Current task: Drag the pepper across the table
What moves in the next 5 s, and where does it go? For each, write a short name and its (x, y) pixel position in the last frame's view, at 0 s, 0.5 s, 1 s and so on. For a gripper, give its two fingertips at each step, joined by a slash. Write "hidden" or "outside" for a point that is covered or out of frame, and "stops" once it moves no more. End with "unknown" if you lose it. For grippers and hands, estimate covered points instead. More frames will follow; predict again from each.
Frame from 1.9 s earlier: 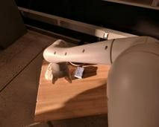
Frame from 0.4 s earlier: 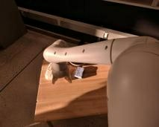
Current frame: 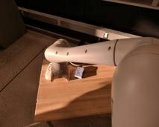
robot's right gripper: (54, 82)/(69, 80) (48, 75)/(63, 71) (49, 75)/(64, 71) (56, 70)/(71, 71) (60, 74)/(73, 77) (62, 77)/(74, 78) (64, 75)/(76, 77) (62, 76)/(74, 77) (62, 76)/(75, 76) (63, 75)/(75, 76) (64, 77)/(76, 77)

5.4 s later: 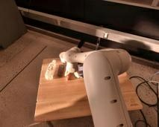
red pepper: (68, 76) (68, 76) (68, 76) (68, 76) (68, 77) (67, 77) (64, 78) (61, 79) (59, 80) (54, 83) (48, 85)
robot's right gripper: (66, 76)/(78, 77) (64, 74)/(76, 75) (62, 75)/(74, 76) (66, 76)/(72, 77) (68, 76)/(69, 76) (67, 77)/(68, 77) (64, 77)/(65, 77) (61, 78)/(62, 78) (59, 80)/(60, 80) (55, 81)/(56, 81) (47, 85)/(48, 84)

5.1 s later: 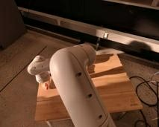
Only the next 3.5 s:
red pepper: (46, 86) (41, 88) hidden hidden hidden hidden hidden (33, 115)
robot's right gripper: (45, 86)/(46, 85) (40, 88)/(41, 87) (34, 88)/(35, 88) (32, 88)/(34, 87) (28, 91)/(39, 84) (26, 91)/(41, 83) stops

